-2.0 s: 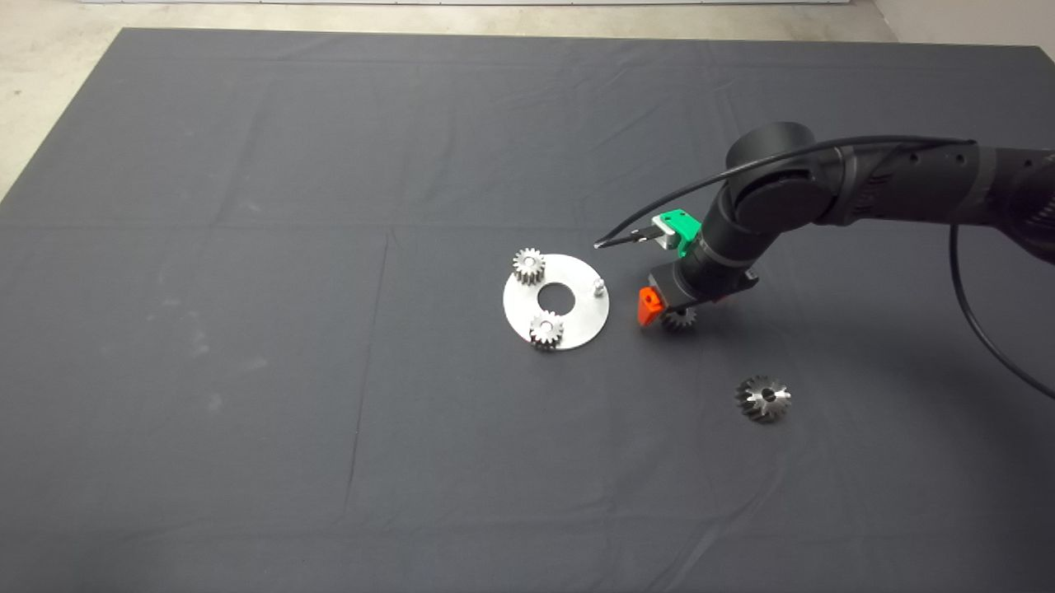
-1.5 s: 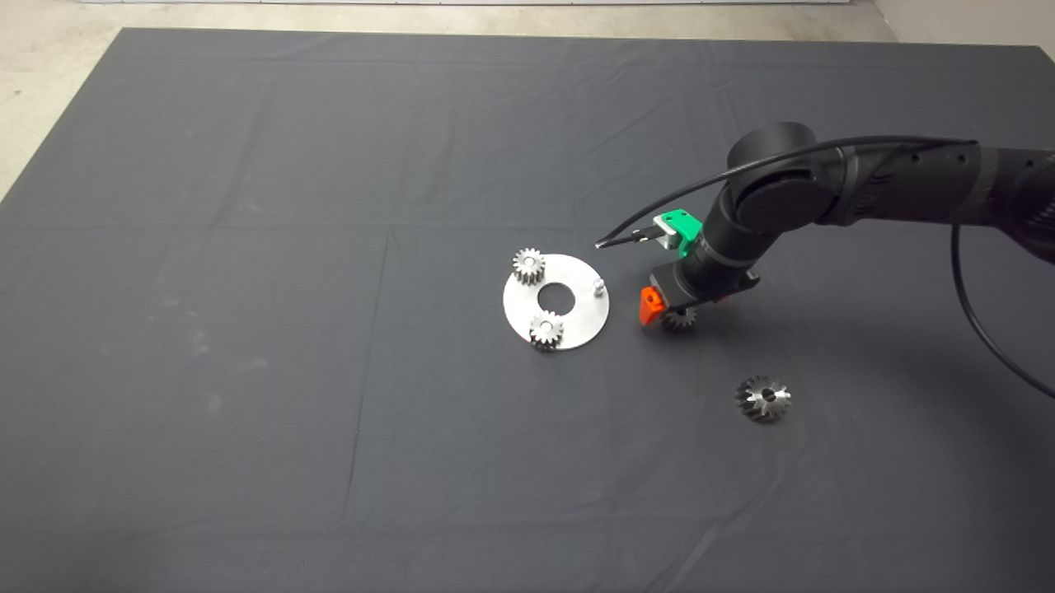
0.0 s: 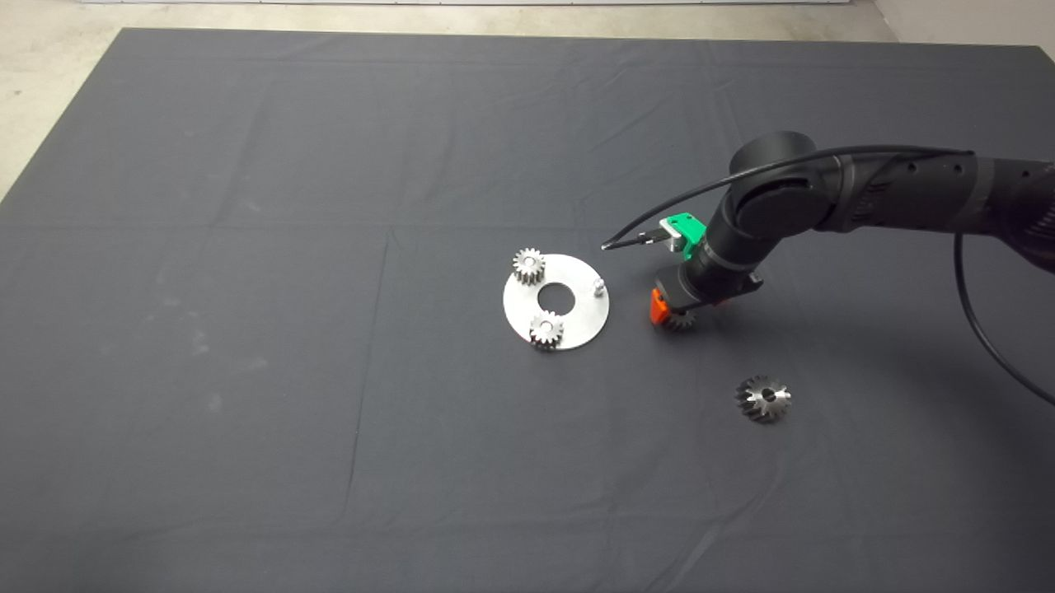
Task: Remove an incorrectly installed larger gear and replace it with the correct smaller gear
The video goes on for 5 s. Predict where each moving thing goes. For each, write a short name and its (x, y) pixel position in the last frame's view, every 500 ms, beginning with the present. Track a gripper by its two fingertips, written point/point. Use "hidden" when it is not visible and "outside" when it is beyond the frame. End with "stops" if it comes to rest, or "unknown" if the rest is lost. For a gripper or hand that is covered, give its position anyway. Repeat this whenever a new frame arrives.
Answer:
small silver gear: (679, 313) (679, 313) (681, 314) (684, 315) (686, 314) (688, 313) (690, 312) (691, 310) (691, 310) (692, 297) (688, 274)
robot's right gripper: (660, 321)/(712, 307) (663, 317)/(711, 304) (664, 316)/(706, 305) (666, 315)/(702, 306) (667, 315)/(702, 306) (671, 313)/(699, 306) (673, 312)/(700, 305) (675, 311)/(700, 304) (676, 310)/(699, 304) (676, 308)/(699, 302) (679, 274)/(704, 268)

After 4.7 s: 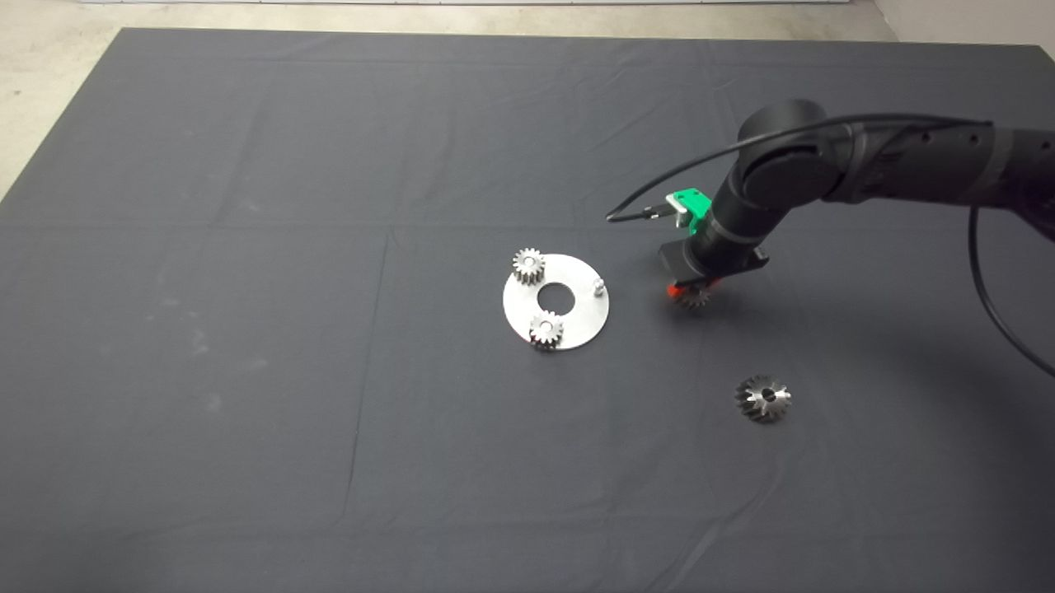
small silver gear: (692, 292) (686, 265) (676, 279) (666, 296) (656, 313) (641, 322) (630, 311) (619, 300) (608, 290) (607, 283) (605, 282)
robot's right gripper: (678, 298)/(702, 292) (675, 266)/(700, 259) (649, 286)/(676, 278) (647, 332)/(675, 322) (642, 312)/(669, 304) (627, 325)/(652, 317) (617, 310)/(642, 303) (604, 298)/(629, 291) (595, 289)/(619, 281) (594, 282)/(618, 274) (593, 280)/(617, 272)

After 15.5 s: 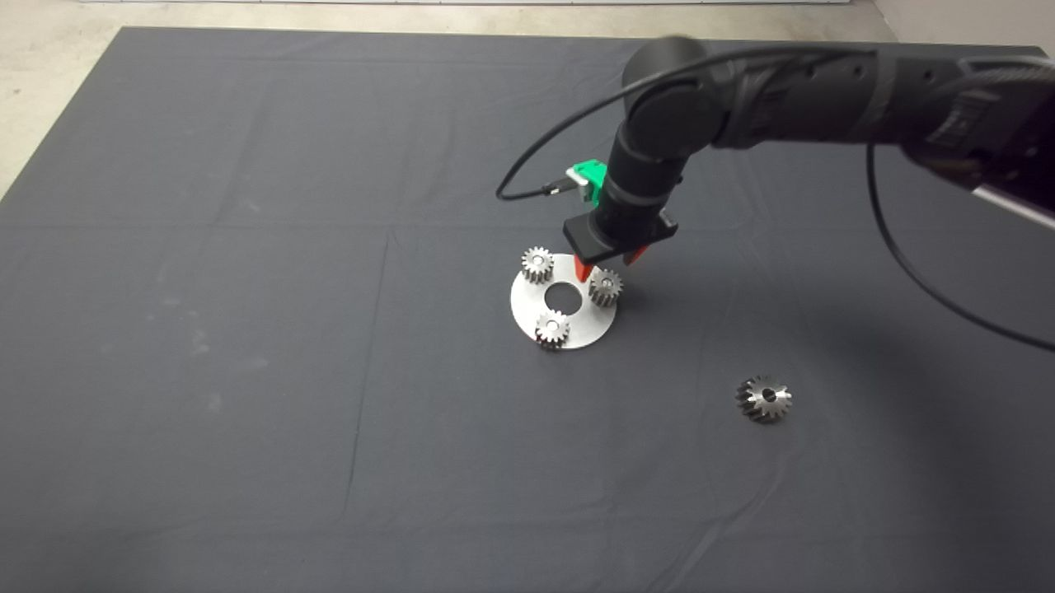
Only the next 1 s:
robot's left gripper: outside outside/(43, 559) (21, 496)/(141, 487)
robot's right gripper: (586, 280)/(625, 267) (631, 256)/(676, 239) (728, 352)/(779, 331)

